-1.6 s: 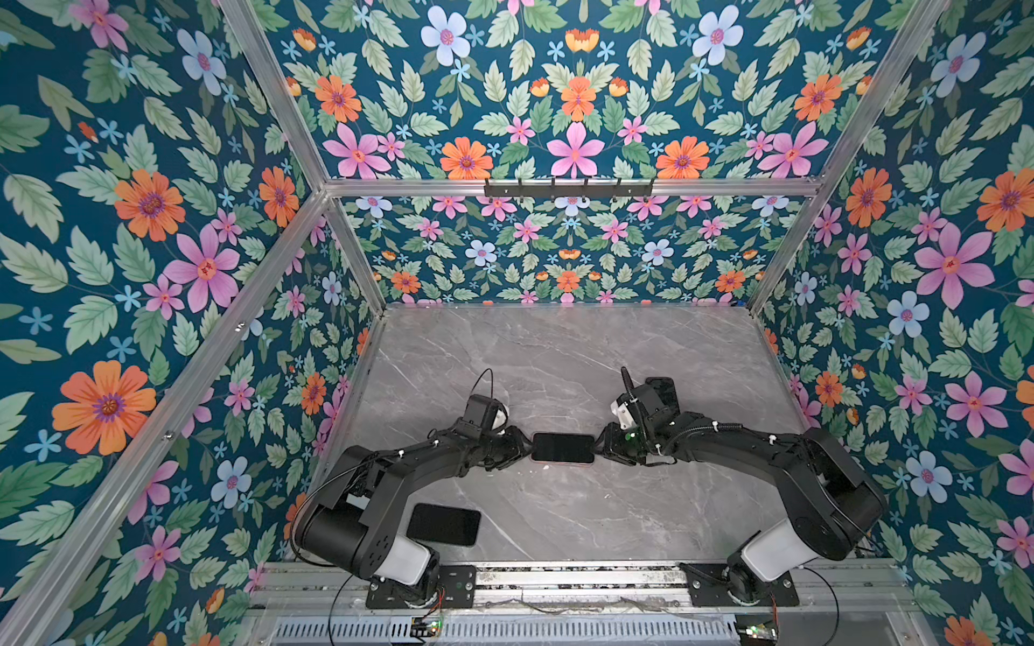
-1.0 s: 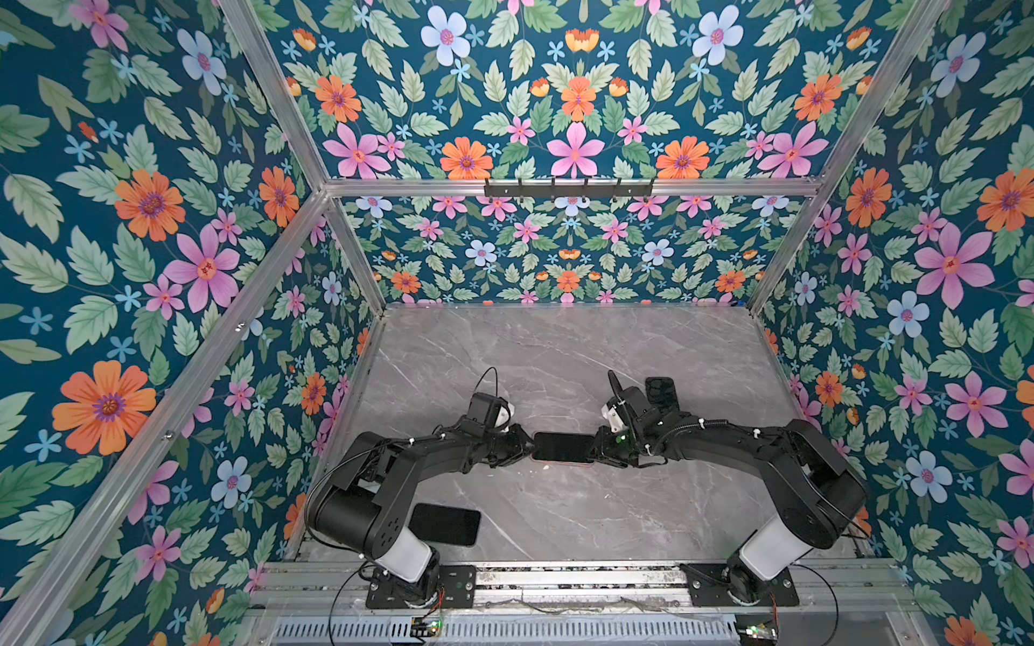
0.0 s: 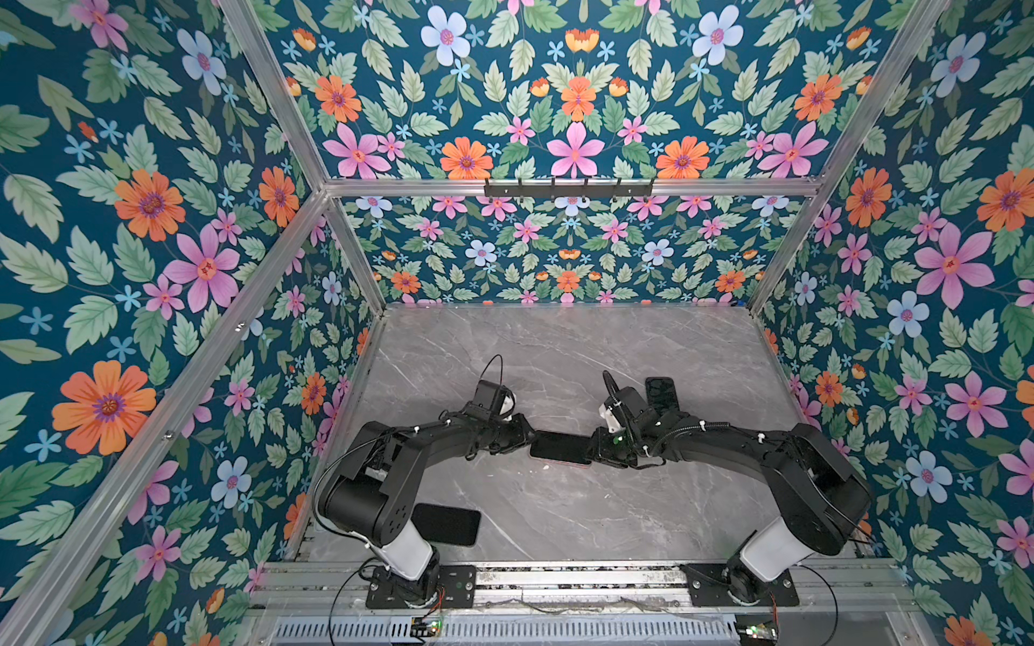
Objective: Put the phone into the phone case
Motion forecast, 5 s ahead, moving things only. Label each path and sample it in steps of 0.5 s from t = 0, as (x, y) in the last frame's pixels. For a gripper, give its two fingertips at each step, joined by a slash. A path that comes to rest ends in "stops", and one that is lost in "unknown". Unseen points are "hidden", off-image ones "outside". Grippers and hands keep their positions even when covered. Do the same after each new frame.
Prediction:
black phone in dark case: (561, 447) (562, 447) (564, 447) (565, 447) (572, 441) (579, 434) stops
robot's left gripper: (527, 440)/(537, 436) (533, 437)/(537, 435) (521, 443)/(536, 438) (532, 466)/(549, 460) (549, 452)/(558, 448) (564, 435)/(572, 432) (559, 455)/(568, 452) (567, 460)/(574, 457) stops
robot's right gripper: (583, 456)/(595, 459) (583, 454)/(597, 457) (585, 440)/(605, 443) (575, 437)/(593, 437) (581, 453)/(593, 453) (584, 459)/(596, 460) (589, 455)/(605, 461) (587, 455)/(604, 462) stops

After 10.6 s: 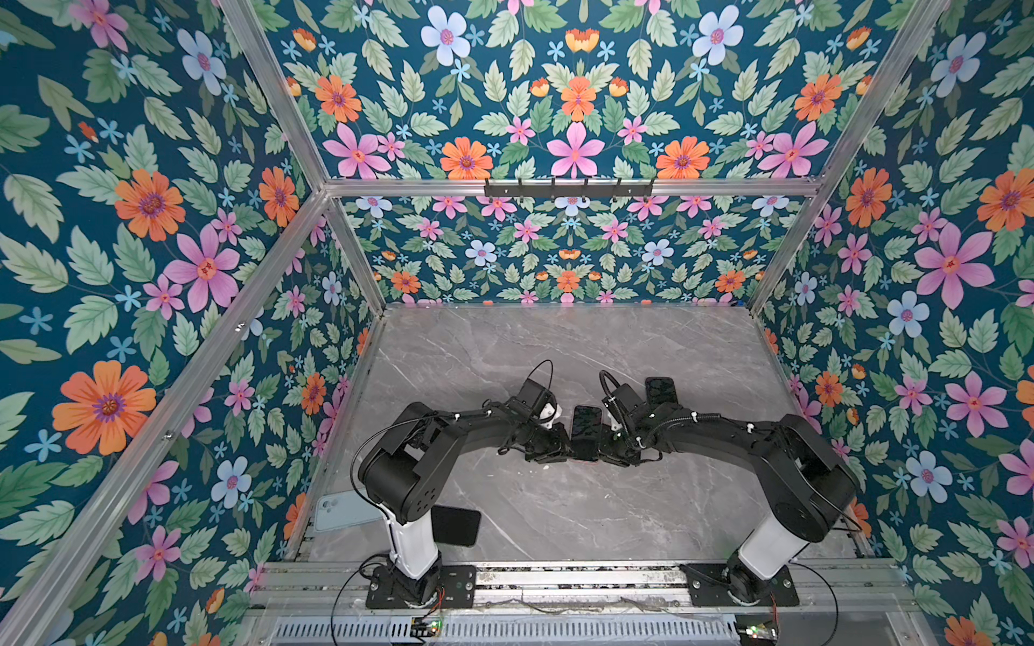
robot's left gripper: (567, 459)/(576, 456) (570, 459)/(575, 458) (570, 459)/(573, 459) (567, 422)/(581, 420) (567, 418)/(581, 416) (575, 420)/(583, 419) (577, 421)/(581, 421) (577, 424)/(580, 423) (559, 415)/(575, 414) (520, 435)/(552, 430) (518, 436)/(551, 430)
robot's right gripper: (592, 455)/(602, 458) (590, 456)/(599, 459) (594, 457)/(598, 459) (594, 427)/(606, 431) (595, 416)/(606, 420) (594, 418)/(603, 422) (599, 419)/(602, 421) (602, 419)/(603, 419) (590, 417)/(611, 423) (578, 434)/(611, 439) (574, 437)/(608, 440)

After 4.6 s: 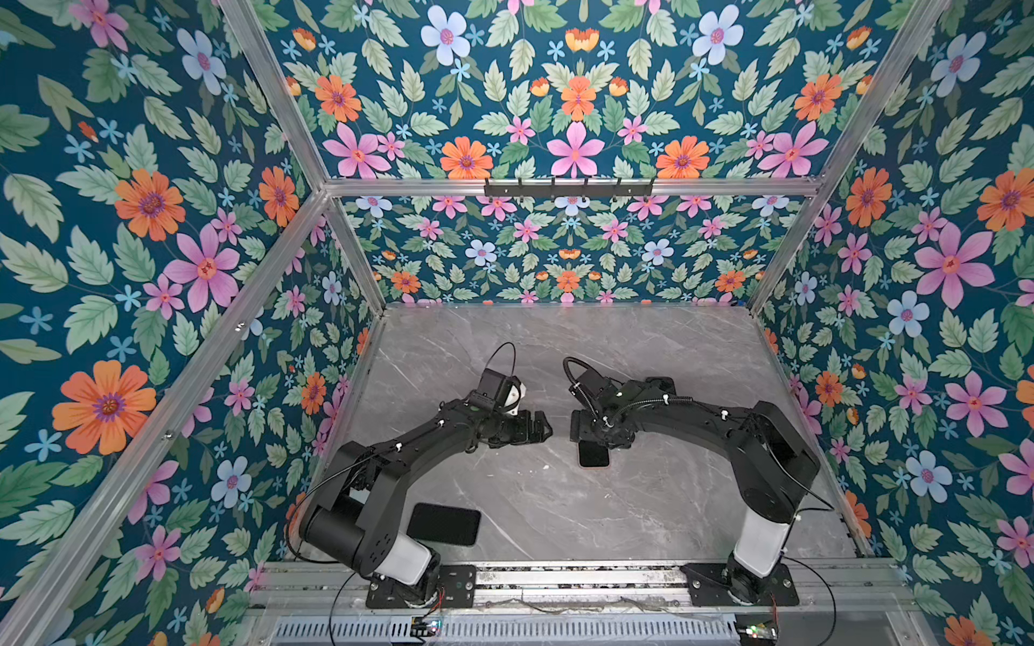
black phone in dark case: (593, 438) (593, 438) (599, 430) (615, 413) (625, 405) stops
robot's left gripper: (519, 437)/(551, 433) (519, 436)/(551, 431) (520, 435)/(552, 429) (523, 432)/(555, 425) (526, 428)/(557, 421) (526, 428)/(558, 422) (526, 431)/(558, 424) (527, 427)/(559, 420) (506, 427)/(539, 417) (448, 438)/(481, 417) (411, 444)/(442, 416)
robot's right gripper: (576, 435)/(610, 440) (575, 440)/(608, 443) (580, 437)/(608, 440) (602, 409)/(630, 412) (614, 406)/(641, 409) (614, 409)/(641, 411) (615, 409)/(642, 411) (614, 402)/(645, 405) (580, 415)/(608, 407) (488, 491)/(501, 457) (450, 543)/(454, 498)

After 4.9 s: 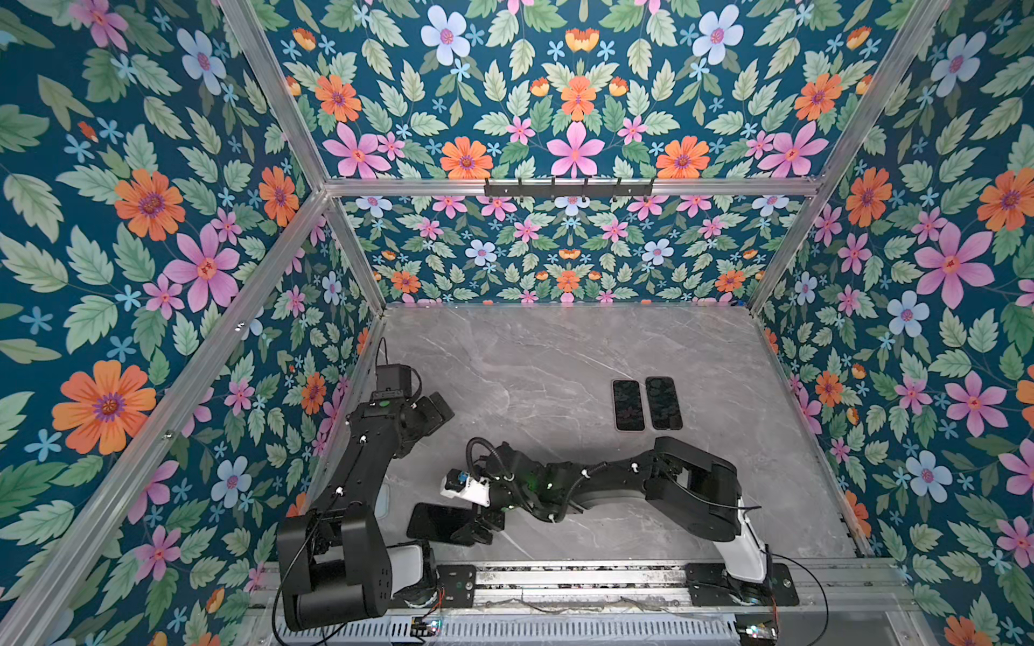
black phone: (444, 523) (444, 523) (444, 525) (456, 524) (470, 519) (479, 516) (483, 513) (493, 506) (517, 496) (541, 494) (565, 493)
light blue phone case: (351, 509) (351, 509) (351, 509) (351, 509) (351, 509) (351, 509) (351, 509) hidden (413, 464) (469, 435) (525, 405)
robot's left gripper: (415, 440)/(447, 414) (399, 451)/(429, 421) (400, 456)/(430, 425) (387, 463)/(411, 433) (359, 490)/(374, 460) (364, 503)/(374, 480) (366, 489)/(370, 482) (375, 479)/(375, 479) (429, 457)/(429, 457) (492, 428)/(492, 428) (539, 408)/(539, 408)
robot's right gripper: (453, 535)/(458, 491) (449, 555)/(450, 509) (446, 549)/(448, 506) (463, 539)/(465, 505) (479, 531)/(482, 499) (485, 530)/(489, 498) (488, 527)/(492, 495) (494, 523)/(500, 492) (524, 512)/(535, 483) (554, 512)/(569, 485) (565, 512)/(582, 487)

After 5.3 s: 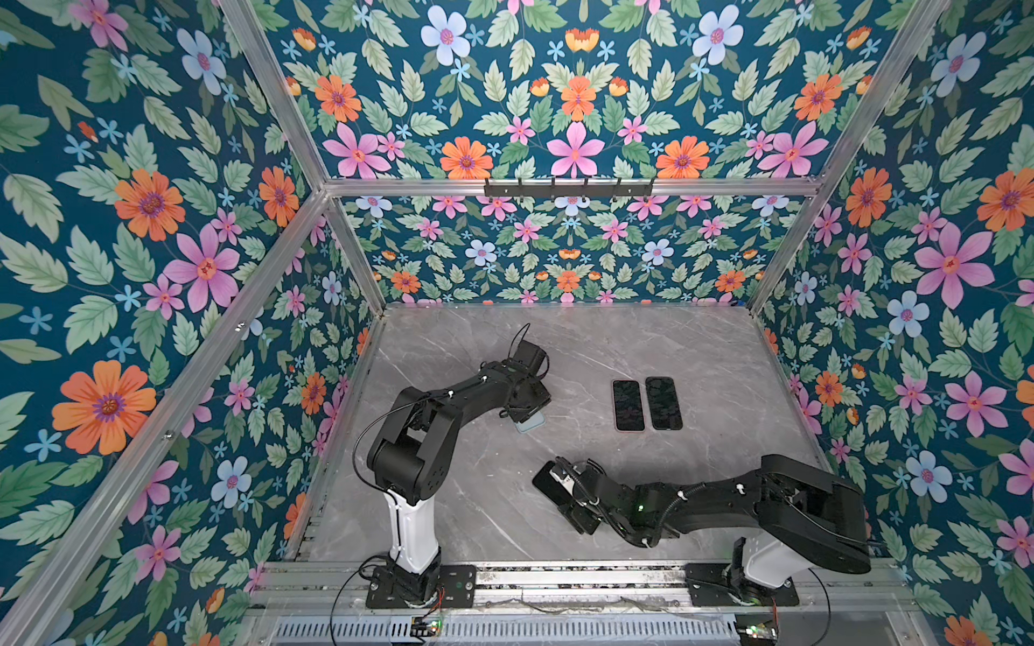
black phone: (562, 489) (559, 485) (559, 481) (556, 476) (553, 475) (553, 472) (555, 458) (559, 440) (561, 422) (562, 415) (565, 407)
robot's left gripper: (530, 413)/(543, 403) (525, 430)/(541, 420) (517, 459)/(530, 446) (525, 460)/(533, 448) (528, 460)/(533, 452) (529, 457)/(531, 453) (530, 455)/(531, 454) (534, 426)/(535, 425) (536, 405)/(537, 404) (536, 399)/(537, 397) (539, 392)/(539, 391)
robot's right gripper: (562, 509)/(579, 485) (557, 501)/(575, 479) (556, 496)/(575, 476) (551, 490)/(570, 471) (546, 488)/(565, 469) (545, 487)/(564, 467) (546, 483)/(569, 459) (562, 448)/(589, 435) (588, 434)/(606, 439) (598, 425)/(607, 438) (588, 419)/(592, 431)

